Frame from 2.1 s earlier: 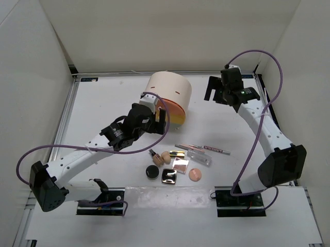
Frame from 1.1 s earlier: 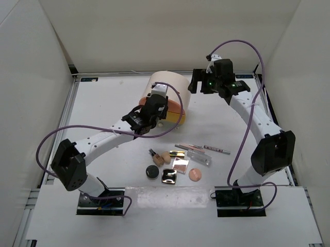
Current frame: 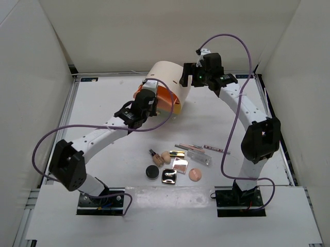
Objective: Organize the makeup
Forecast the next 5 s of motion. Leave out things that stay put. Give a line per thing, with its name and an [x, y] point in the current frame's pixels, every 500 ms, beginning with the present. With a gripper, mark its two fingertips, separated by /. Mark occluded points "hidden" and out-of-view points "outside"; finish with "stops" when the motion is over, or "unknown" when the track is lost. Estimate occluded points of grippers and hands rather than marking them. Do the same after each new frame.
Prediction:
silver makeup pen with red lettering: [217, 150] [217, 150] [217, 150] [217, 150] [217, 150] [217, 150] [218, 146] [213, 137] [175, 112] [152, 96] hidden
robot's left gripper: [150, 105]/[154, 105] [142, 114]/[155, 116] [134, 123]/[151, 126] [122, 140]/[140, 142] [123, 137]/[141, 140] [120, 130]/[138, 133] [107, 122]/[127, 122] [106, 121]/[126, 119] [113, 129]/[132, 127] [116, 132]/[134, 131] [120, 136]/[138, 135]
robot's right gripper: [180, 82]/[196, 81] [182, 82]/[197, 81] [195, 104]/[212, 102] [211, 141]/[229, 138] [214, 148]/[223, 140] [213, 150]/[219, 143] [216, 148]/[216, 147] [214, 118]/[215, 118] [163, 78]/[164, 77] [148, 98]/[151, 93] [155, 100]/[164, 88]

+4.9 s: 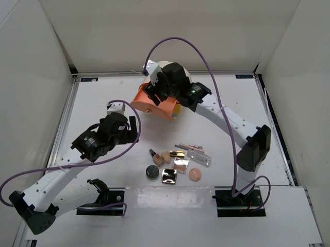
gold and black lipstick: [177, 154] hidden hidden hidden [181, 154] hidden hidden [152, 102] stops
robot's left gripper: [118, 134]/[136, 133] [154, 149]/[167, 159] [175, 151]/[180, 160] [177, 152]/[179, 159] [178, 151]/[180, 155] [172, 111]/[175, 115] [153, 86]/[156, 90] [150, 90]/[155, 97] [142, 72]/[155, 85] [112, 101]/[130, 100] [112, 118]/[130, 115]
robot's right gripper: [149, 96]/[157, 85] [198, 116]/[213, 109] [214, 121]/[234, 120] [215, 122]/[235, 121] [217, 122]/[238, 121] [217, 119]/[238, 119] [214, 118]/[234, 117] [211, 119]/[231, 117] [201, 129]/[214, 121] [186, 142]/[196, 132] [181, 143]/[189, 133]

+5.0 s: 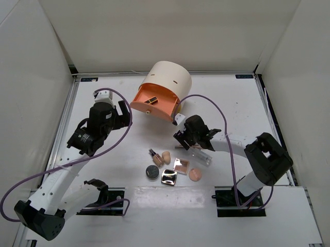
slim pink makeup stick: [192, 146] [192, 146] [193, 145] [193, 144] [195, 142] [195, 129] [173, 101] hidden hidden hidden hidden
thin gray makeup pencil: [186, 148] [186, 149] [186, 150] [186, 150] [181, 136] [181, 135] [179, 135] [179, 135] hidden hidden hidden
robot's left gripper: [112, 118]/[130, 115] [111, 119]/[128, 116] [110, 121]/[127, 118] [109, 122]/[127, 119] [107, 122]/[125, 119] [106, 122]/[124, 119] [109, 122]/[127, 120] [117, 126]/[134, 125] [145, 135]/[162, 137] [183, 139]/[196, 141] [176, 140]/[187, 139]
robot's right gripper: [181, 143]/[189, 133] [181, 144]/[190, 134] [179, 146]/[187, 136] [184, 143]/[192, 135] [189, 138]/[191, 137] [190, 125]/[190, 125] [169, 90]/[169, 89] [150, 97]/[155, 91] [177, 86]/[196, 77] [234, 95]/[254, 102] [237, 100]/[257, 108]

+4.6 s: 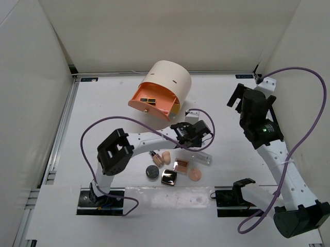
small silver clip: [199, 140] [199, 140] [199, 140] [199, 140] [199, 140] [199, 140] [199, 140] [199, 140] hidden [195, 123] [178, 86]
robot's left gripper: [183, 140]/[196, 141] [174, 140]/[185, 139] [178, 139]/[179, 139] [186, 138]/[186, 138] [181, 94]/[181, 94] [158, 94]/[159, 94] [151, 97]/[168, 88] [127, 95]/[146, 89] [101, 124]/[118, 114] [104, 126]/[121, 117] [112, 129]/[128, 123]
robot's right gripper: [236, 96]/[256, 104] [236, 101]/[256, 108] [237, 102]/[257, 110] [238, 103]/[258, 110] [235, 103]/[255, 110] [232, 106]/[252, 113] [225, 115]/[244, 118] [199, 138]/[211, 132] [199, 142]/[203, 139] [202, 122]/[202, 122] [167, 91]/[167, 90]

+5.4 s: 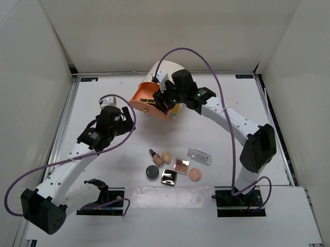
salmon orange drawer: [153, 100] [153, 100] [153, 100] [155, 98] [162, 87] [164, 83] [164, 82] [164, 82] [164, 82] [160, 83] [160, 83]
yellow drawer: [161, 98] [161, 98] [161, 98] [162, 98] [163, 96] [164, 93] [164, 93] [164, 93] [164, 94] [154, 103] [154, 103]
robot's left gripper: [115, 127]/[132, 123] [122, 123]/[138, 120] [130, 118]/[146, 117] [135, 111]/[151, 111] [143, 91]/[157, 90] [141, 99]/[155, 101] [149, 98]/[159, 101] [154, 96]/[160, 98] [154, 97]/[157, 98] [146, 110]/[149, 111] [134, 117]/[149, 118]
robot's right gripper: [155, 107]/[161, 99] [162, 90]/[175, 77] [174, 73]/[186, 63] [173, 72]/[183, 63] [170, 76]/[177, 66] [171, 75]/[179, 66] [174, 74]/[183, 66] [176, 74]/[185, 66] [179, 75]/[188, 68] [179, 76]/[188, 70] [183, 74]/[193, 66]

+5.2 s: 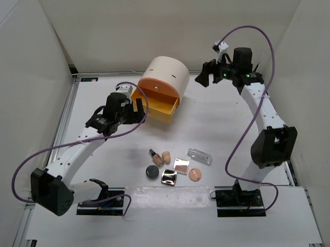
clear plastic bottle: [200, 156] [200, 156] [200, 156] [198, 141] [166, 103] [156, 99] [153, 102] [153, 100] [155, 96] hidden hidden
robot's left gripper: [128, 116]/[145, 116] [123, 144]/[139, 142] [121, 145]/[137, 142] [119, 143]/[136, 140] [120, 142]/[136, 139] [120, 141]/[137, 138] [120, 140]/[137, 137] [149, 139]/[164, 142] [161, 152]/[174, 156] [166, 154]/[166, 154] [157, 107]/[162, 107]
robot's right gripper: [194, 80]/[207, 72] [188, 139]/[201, 131] [192, 159]/[201, 149] [198, 149]/[203, 144] [162, 100]/[166, 92] [154, 106]/[157, 99] [151, 101]/[159, 86] [200, 124]/[217, 118] [228, 131]/[247, 135] [230, 132]/[249, 135] [224, 134]/[243, 136]

